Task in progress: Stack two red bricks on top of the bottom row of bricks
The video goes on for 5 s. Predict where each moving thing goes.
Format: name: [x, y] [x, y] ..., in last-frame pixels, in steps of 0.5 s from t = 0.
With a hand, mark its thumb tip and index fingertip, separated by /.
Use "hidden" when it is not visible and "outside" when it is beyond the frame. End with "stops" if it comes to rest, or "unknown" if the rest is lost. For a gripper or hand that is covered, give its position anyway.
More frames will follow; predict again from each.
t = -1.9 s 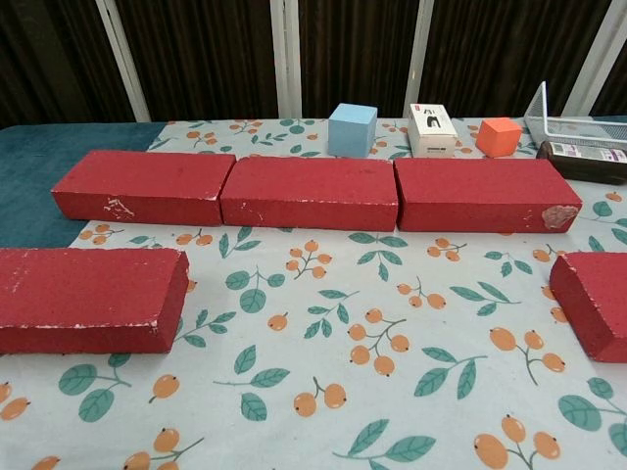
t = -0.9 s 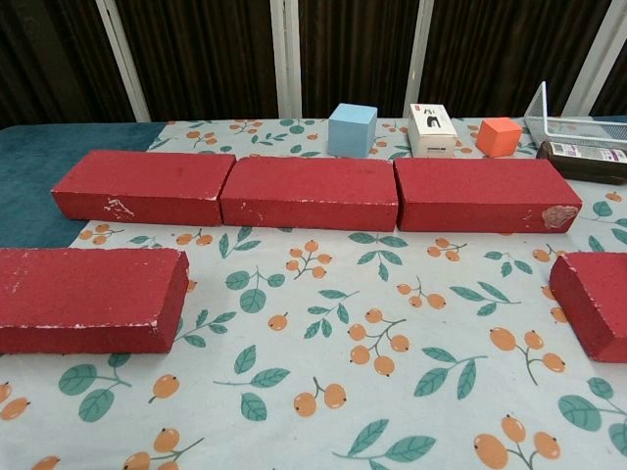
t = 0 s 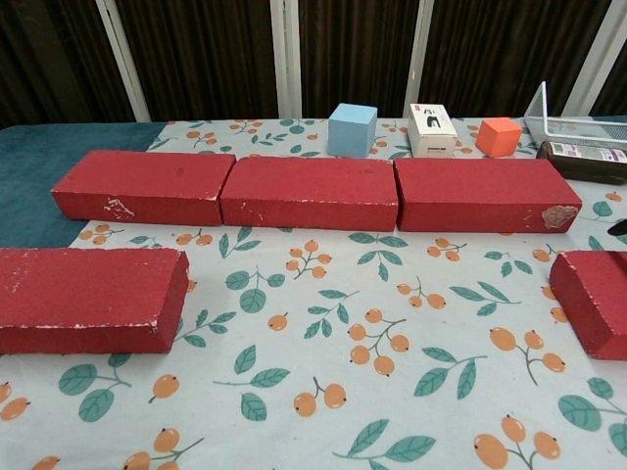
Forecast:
red brick: [600, 301] [600, 299] [601, 296] [600, 292] [588, 254] [549, 159] [478, 117] [419, 130] [397, 144] [387, 150] [381, 155]
right robot hand: [625, 331]/[609, 232] outside [625, 335]/[624, 242] [625, 331]/[621, 246] [612, 292]/[598, 210] [555, 192]/[519, 116] [461, 145]/[430, 84] [390, 154]/[377, 105] [370, 165]/[363, 118] [362, 169]/[358, 122] [357, 174]/[354, 126]

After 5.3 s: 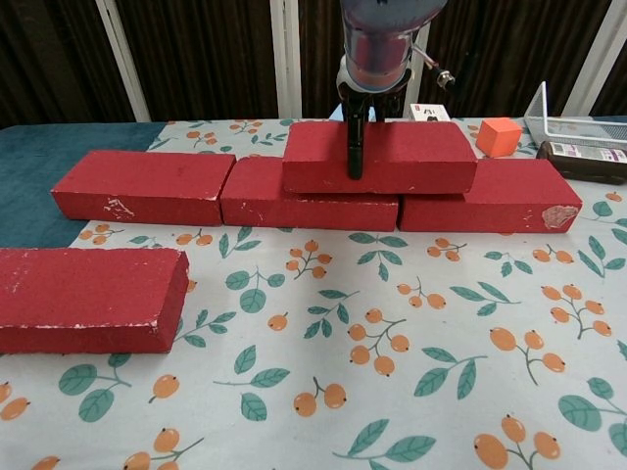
right robot hand: [355, 177]/[353, 127] [357, 181]/[353, 129] [358, 185]/[354, 133] [358, 184]/[355, 133] [358, 183]/[355, 132] [359, 184]/[356, 132] [357, 185]/[354, 132] [354, 184]/[353, 131] [352, 182]/[351, 129] [351, 180]/[349, 126] [334, 149]/[328, 96]

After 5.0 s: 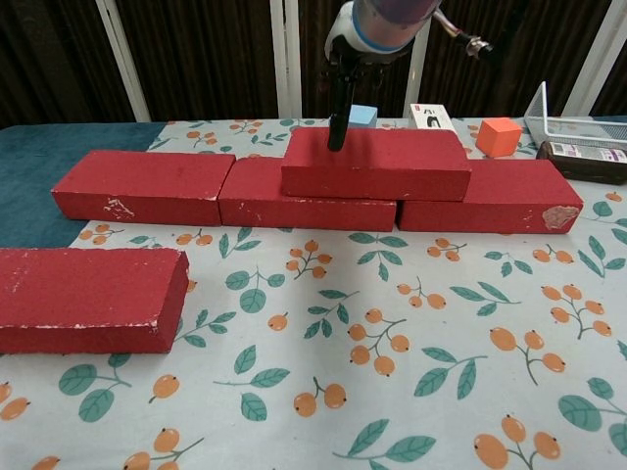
red brick with chipped edges: [84, 299] [84, 299] [84, 299] [84, 299] [84, 299] [84, 299] [84, 299] [84, 299] [84, 300] [85, 266] [90, 178]
right robot hand: [334, 149]/[328, 96] [388, 117]/[374, 29] outside outside outside outside outside outside outside outside outside
left robot hand: outside outside outside outside [0, 305]/[70, 202] [4, 324]/[88, 222] [11, 330]/[93, 230] [18, 341]/[99, 242] [23, 344]/[104, 249] [28, 304]/[109, 219] [35, 212]/[116, 133]

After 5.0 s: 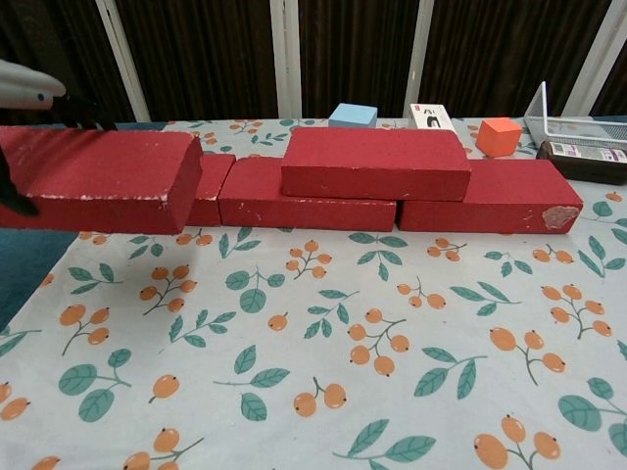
red brick with chipped edges: [90, 178] [122, 112] [149, 117] [162, 139] [171, 145] [187, 149] [198, 153] [198, 156] [195, 158] stops
left robot hand: [35, 212]/[116, 133] [92, 135]/[155, 73] [126, 134]/[180, 82] [139, 154]/[196, 105] [149, 159]/[206, 112] [165, 163]/[219, 116] [178, 167]/[230, 120] [179, 171]/[230, 122] [177, 174]/[228, 125] stops

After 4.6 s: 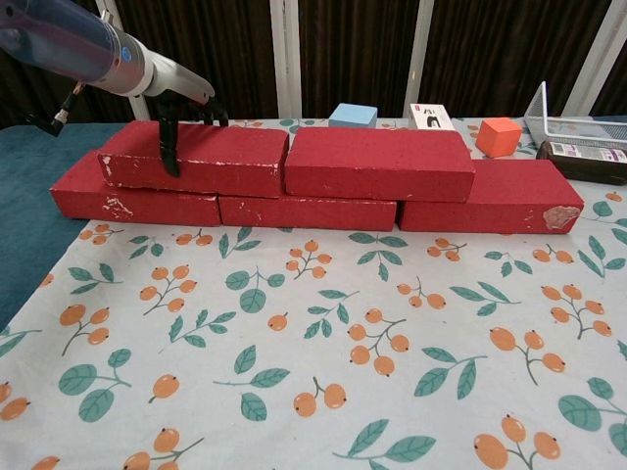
left robot hand: [175, 175]/[225, 126] [176, 177]/[225, 127] [172, 177]/[221, 127] [171, 176]/[220, 126] [176, 176]/[224, 125] [181, 176]/[228, 124] [180, 175]/[228, 123] [171, 170]/[219, 119] [154, 153]/[199, 103] [96, 130]/[134, 92] [62, 151]/[98, 118]

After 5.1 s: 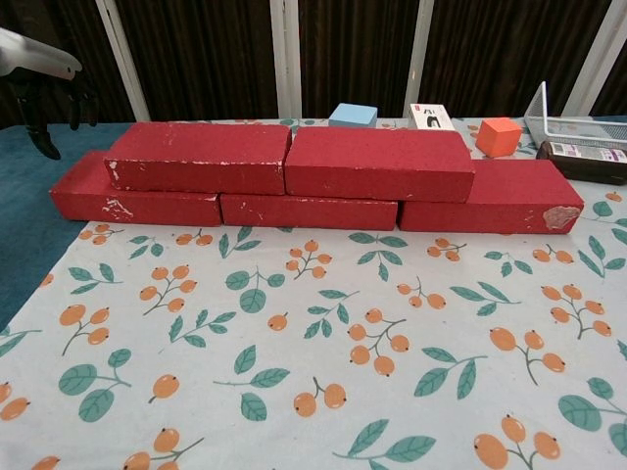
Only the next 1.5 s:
left robot hand: [57, 158]/[93, 124] [41, 173]/[81, 133] [3, 188]/[40, 140] [0, 201]/[2, 149]

